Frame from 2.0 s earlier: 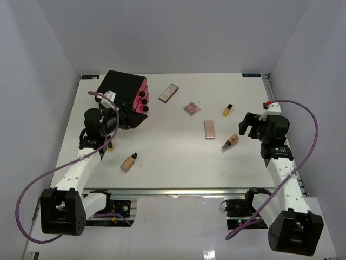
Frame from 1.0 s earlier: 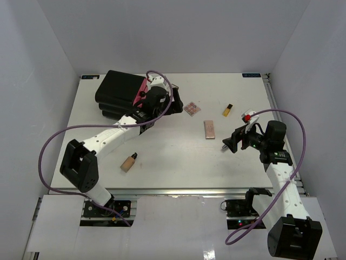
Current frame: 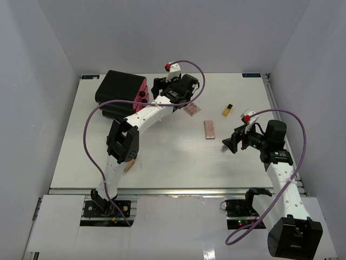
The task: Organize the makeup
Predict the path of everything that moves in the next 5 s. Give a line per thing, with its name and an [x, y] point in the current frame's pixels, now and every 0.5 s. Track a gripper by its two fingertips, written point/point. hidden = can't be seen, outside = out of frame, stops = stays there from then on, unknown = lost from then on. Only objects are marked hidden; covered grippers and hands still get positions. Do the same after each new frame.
pink drawer with black knob: [128, 91] [128, 91] [128, 91] [128, 91] [129, 90] [129, 92] [146, 97] stops
robot's left gripper: [151, 90]/[166, 86] [145, 94]/[158, 92] [140, 95]/[152, 93] [140, 94]/[148, 93] [140, 93]/[145, 92] [140, 97]/[145, 96] [156, 104]/[162, 104] [157, 109]/[171, 108] [163, 107]/[181, 109] [155, 132]/[172, 138] [135, 148]/[148, 160]
robot's right gripper: [222, 140]/[234, 130] [223, 140]/[234, 130] [223, 140]/[235, 130] [223, 140]/[235, 130] [223, 140]/[235, 130] [223, 140]/[235, 130] [223, 140]/[235, 130] [223, 140]/[235, 130] [222, 142]/[233, 130] [219, 147]/[229, 132] [219, 148]/[228, 133]

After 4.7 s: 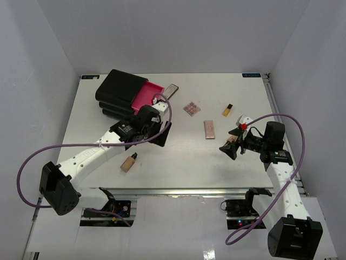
beige foundation bottle: [129, 162] [129, 162] [129, 162] [129, 163] [131, 164] hidden hidden hidden [156, 102] [161, 106] [161, 106]
robot's left gripper: [149, 133]/[165, 140] [131, 150]/[143, 162] [122, 153]/[134, 164] [128, 158]/[136, 165] [134, 158]/[138, 162] [154, 127]/[159, 131] [151, 91]/[158, 93] [150, 92]/[156, 95] [148, 92]/[159, 97] [146, 92]/[162, 98] [154, 114]/[167, 122]
robot's right gripper: [219, 147]/[228, 132] [219, 148]/[228, 133] [219, 148]/[228, 133] [219, 148]/[228, 133] [219, 148]/[228, 133] [219, 148]/[229, 133] [219, 148]/[229, 133] [219, 148]/[229, 133] [220, 147]/[229, 133] [222, 160]/[226, 141] [236, 161]/[233, 144]

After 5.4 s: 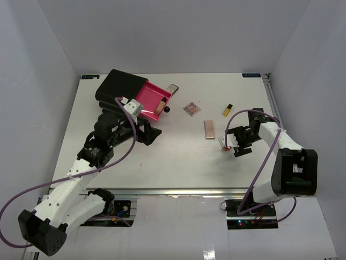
beige foundation bottle: [231, 142] [231, 142] [222, 135] [198, 114] [163, 94] [151, 97] [153, 106] hidden [153, 106] [153, 106] [151, 103]
robot's left gripper: [149, 121]/[161, 131] [144, 125]/[157, 134] [139, 123]/[153, 131] [129, 119]/[145, 127] [121, 117]/[138, 125] [119, 116]/[137, 123] [128, 119]/[144, 128] [174, 120]/[176, 121] [185, 122]/[186, 124] [170, 113]/[176, 121] [165, 106]/[173, 115]
robot's right gripper: [236, 151]/[231, 137] [236, 146]/[230, 135] [234, 145]/[231, 139] [204, 123]/[203, 115] [155, 101]/[159, 97] [145, 100]/[150, 99] [146, 99]/[157, 96] [202, 108]/[208, 99] [228, 118]/[234, 113] [230, 117]/[236, 113] [230, 118]/[237, 113]

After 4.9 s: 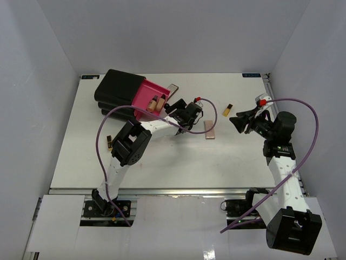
pink drawer with black knob: [151, 99] [146, 95] [125, 89] stops
pink drawer with black knob: [129, 99] [127, 97] [126, 96] [126, 96] [126, 96] [126, 96] [126, 96] [126, 96] [140, 100] [144, 102] [144, 102]
beige foundation bottle: [161, 103] [154, 97] hidden hidden hidden hidden hidden hidden hidden hidden hidden
beige foundation bottle: [152, 104] [146, 98] hidden hidden hidden hidden hidden hidden hidden hidden hidden
robot's left gripper: [167, 108]/[174, 117] [160, 102]/[168, 111] [144, 92]/[154, 100] [145, 92]/[155, 99] [146, 96]/[154, 100] [140, 96]/[147, 100] [137, 97]/[144, 101] [137, 99]/[140, 100] [146, 101]/[150, 103] [156, 105]/[160, 107] [159, 104]/[175, 110]

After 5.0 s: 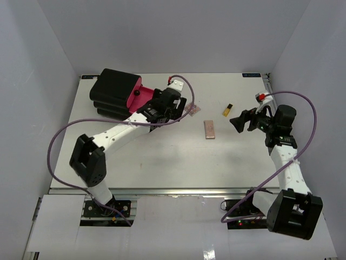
gold and black lipstick: [228, 110] [228, 110] [228, 110] [227, 110] [211, 106] [164, 95] [149, 92] [153, 99] [154, 100] stops
robot's left gripper: [158, 106]/[175, 111] [142, 128]/[159, 133] [138, 126]/[155, 131] [137, 126]/[154, 130] [130, 125]/[148, 127] [127, 128]/[145, 128] [122, 131]/[140, 129] [117, 131]/[134, 127] [108, 137]/[122, 131] [102, 140]/[116, 135] [107, 142]/[112, 140]
robot's right gripper: [230, 119]/[243, 112] [224, 107]/[239, 107] [222, 108]/[236, 111] [226, 110]/[230, 111] [212, 109]/[216, 108] [155, 96]/[157, 92] [149, 96]/[151, 92] [153, 101]/[159, 91] [191, 126]/[193, 114] [204, 125]/[206, 113] [204, 126]/[206, 115]

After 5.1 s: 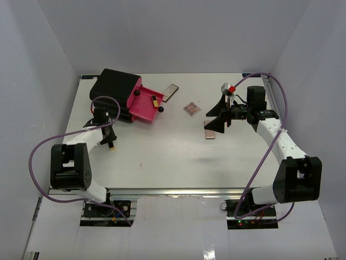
pink drawer with black knob: [146, 103] [146, 103] [146, 104] [146, 104] [146, 104] [146, 104] [142, 101] [129, 97] [125, 96] stops
gold and black lipstick: [110, 143] [124, 137] [149, 120] [153, 108] [152, 111] hidden [146, 108] hidden hidden hidden hidden
robot's left gripper: [107, 142]/[112, 140] [121, 135]/[125, 134] [150, 107]/[154, 107] [148, 108]/[152, 109] [152, 103]/[162, 106] [174, 115]/[177, 116] [158, 110]/[167, 117] [143, 104]/[153, 111] [144, 103]/[155, 109] [141, 104]/[150, 109] [138, 105]/[146, 108]
robot's right gripper: [204, 126]/[206, 115] [205, 126]/[207, 114] [205, 126]/[207, 114] [206, 125]/[208, 114] [206, 125]/[209, 114] [208, 124]/[210, 113] stops

